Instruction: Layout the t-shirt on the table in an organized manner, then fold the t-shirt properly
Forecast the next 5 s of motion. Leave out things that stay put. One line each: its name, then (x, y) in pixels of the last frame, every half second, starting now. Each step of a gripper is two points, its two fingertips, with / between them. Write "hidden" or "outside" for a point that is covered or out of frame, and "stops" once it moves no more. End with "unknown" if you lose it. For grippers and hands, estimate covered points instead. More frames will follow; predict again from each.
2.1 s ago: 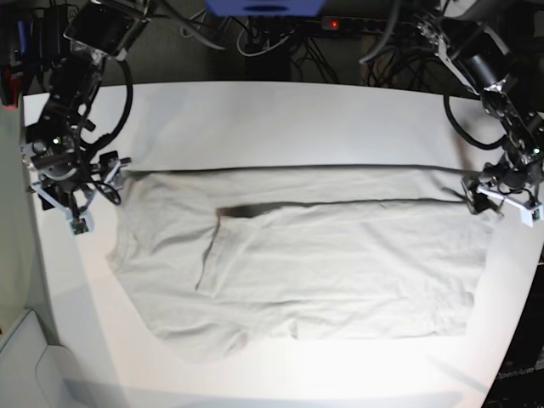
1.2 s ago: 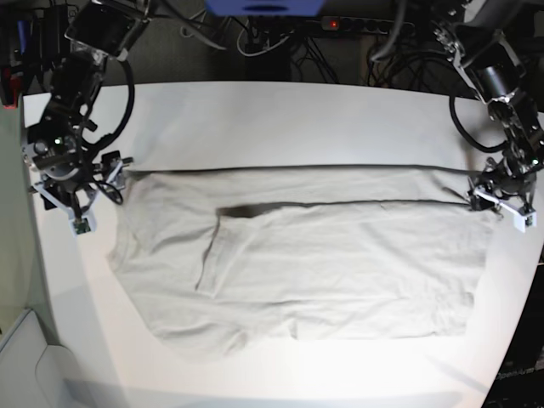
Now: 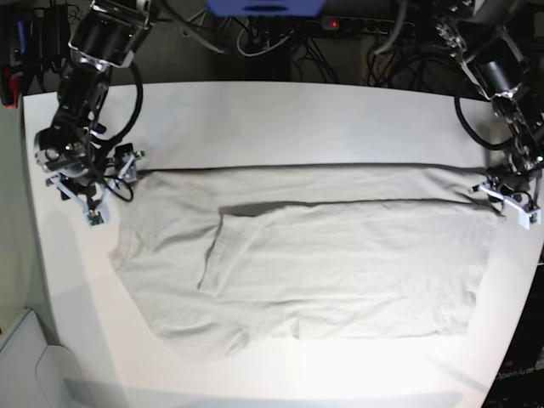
light grey t-shirt: (298, 255) (298, 255) (298, 254) (296, 258) (294, 253) (294, 235) (303, 224) (326, 207) stops
robot's left gripper: (492, 198)/(490, 199) (491, 198)/(490, 198) (491, 193)/(489, 194) (511, 201)/(509, 201) (521, 201)/(519, 201) (528, 175)/(526, 175) (524, 164)/(523, 164) (518, 155)/(516, 155) (521, 161)/(520, 160) (528, 167)/(526, 166) (528, 167)/(527, 167)
robot's right gripper: (132, 183)/(99, 191) (135, 189)/(103, 196) (132, 197)/(125, 198) (99, 208)/(97, 208) (83, 223)/(82, 224) (81, 205)/(80, 205) (58, 188)/(57, 188) (69, 161)/(68, 162) (159, 140)/(155, 142) (211, 121)/(185, 135) (216, 120)/(191, 133)

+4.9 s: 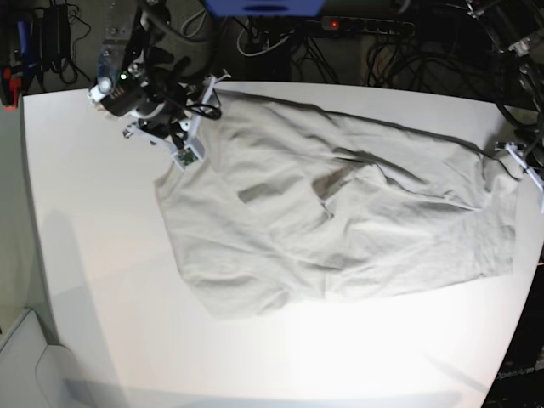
light grey t-shirt: (326, 207) (326, 207) (326, 207) (326, 208) (323, 212) (321, 216) (317, 212) (314, 216) (310, 228) (312, 219) (316, 204)
robot's left gripper: (528, 167)/(526, 167) (528, 167)/(527, 167) (528, 167)/(527, 167) (530, 173)/(528, 173) (531, 178)/(529, 177) (536, 181)/(534, 181) (525, 144)/(523, 143) (523, 136)/(521, 136) (542, 191)/(540, 190) (537, 143)/(535, 142) (519, 101)/(517, 101)
robot's right gripper: (216, 114)/(192, 127) (215, 134)/(191, 146) (222, 143)/(199, 154) (217, 146)/(215, 147) (191, 166)/(190, 166) (145, 177)/(143, 178) (120, 178)/(118, 179) (107, 178)/(105, 178) (114, 209)/(112, 210) (120, 180)/(118, 180) (144, 150)/(142, 151)

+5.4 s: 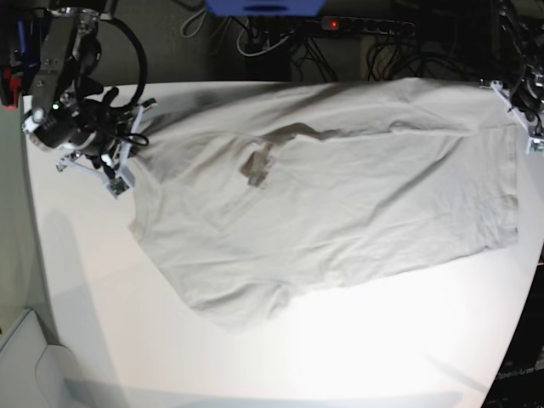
light grey t-shirt: (319, 192) (318, 192) (317, 192) (317, 192) (316, 193) (308, 196) (301, 197) (295, 198) (288, 200) (277, 204) (268, 207)
robot's left gripper: (518, 103)/(516, 103) (529, 96)/(504, 91) outside/(521, 140) (507, 190)/(507, 190) (459, 208)/(459, 208) (441, 239)/(441, 239) (417, 251)/(416, 251) (419, 248)/(419, 248) (457, 246)/(457, 246) (484, 239)/(484, 239) (492, 210)/(491, 210)
robot's right gripper: (136, 149)/(133, 151) (139, 149)/(119, 161) (144, 227)/(128, 234) (205, 281)/(205, 282) (201, 294)/(201, 294) (182, 277)/(181, 277) (153, 256)/(152, 256) (134, 248)/(133, 248) (124, 247)/(123, 247) (104, 246)/(104, 246) (93, 247)/(92, 247)

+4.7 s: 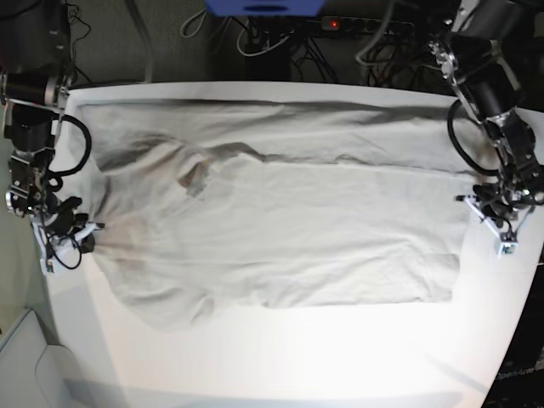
robot's left gripper: (482, 213)/(482, 213) (492, 211)/(492, 211) (499, 237)/(496, 237) (501, 255)/(462, 259) (462, 251)/(426, 259) (455, 258)/(420, 267) (443, 255)/(431, 258) (441, 253)/(440, 254) stops
robot's right gripper: (91, 246)/(91, 246) (90, 247)/(90, 247) (93, 283)/(84, 283) (102, 278)/(93, 277) (99, 271)/(90, 270) (100, 261)/(92, 260) (101, 255)/(93, 254) (113, 258)/(90, 255) (108, 277)/(83, 271) (114, 270)/(90, 263) (104, 266)/(102, 265)

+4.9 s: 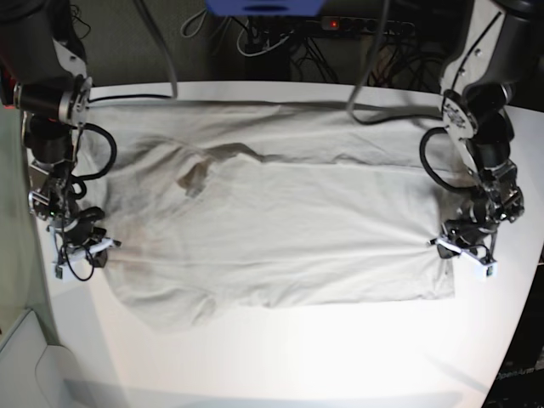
light grey t-shirt: (269, 207) (270, 206) (270, 203) (270, 195) (270, 182) (270, 170) (270, 165) (271, 164) (273, 164) stops
robot's left gripper: (442, 252)/(441, 253) (446, 259)/(445, 259) (455, 252)/(453, 252) (459, 240)/(457, 240) (471, 231)/(470, 232) (467, 200)/(465, 200) (468, 194)/(466, 194) (470, 187)/(468, 187) (470, 186)/(468, 186) (478, 194)/(477, 194) (472, 191)/(471, 191)
robot's right gripper: (104, 264)/(103, 264) (101, 274)/(99, 274) (98, 266)/(97, 266) (78, 260)/(76, 260) (76, 237)/(75, 237) (74, 216)/(73, 216) (69, 198)/(67, 198) (80, 179)/(79, 179) (98, 169)/(97, 169) stops

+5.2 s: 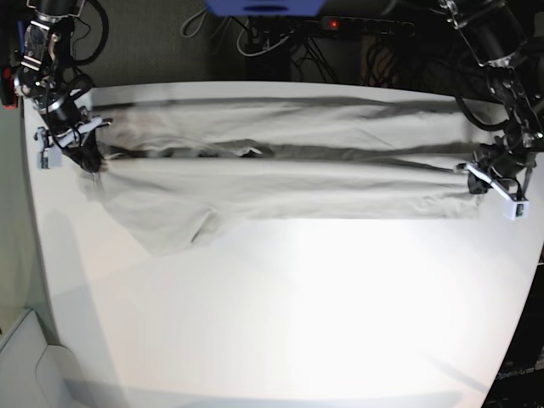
robot's left gripper: (473, 190)/(471, 190) (475, 185)/(473, 185) (488, 175)/(462, 174) (508, 204)/(484, 211) (494, 203)/(471, 211) (481, 204)/(461, 210) (468, 206)/(466, 207) (495, 227)/(494, 228) (488, 177)/(487, 177) (486, 165)/(485, 165) (500, 156)/(469, 154)
robot's right gripper: (97, 171)/(96, 171) (103, 172)/(89, 173) (82, 186)/(68, 186) (83, 186)/(69, 186) (86, 186)/(72, 186) (86, 186)/(72, 186) (87, 186)/(72, 186) (86, 190)/(72, 191) (86, 190)/(72, 190) (87, 189)/(72, 190) (91, 205)/(75, 208)

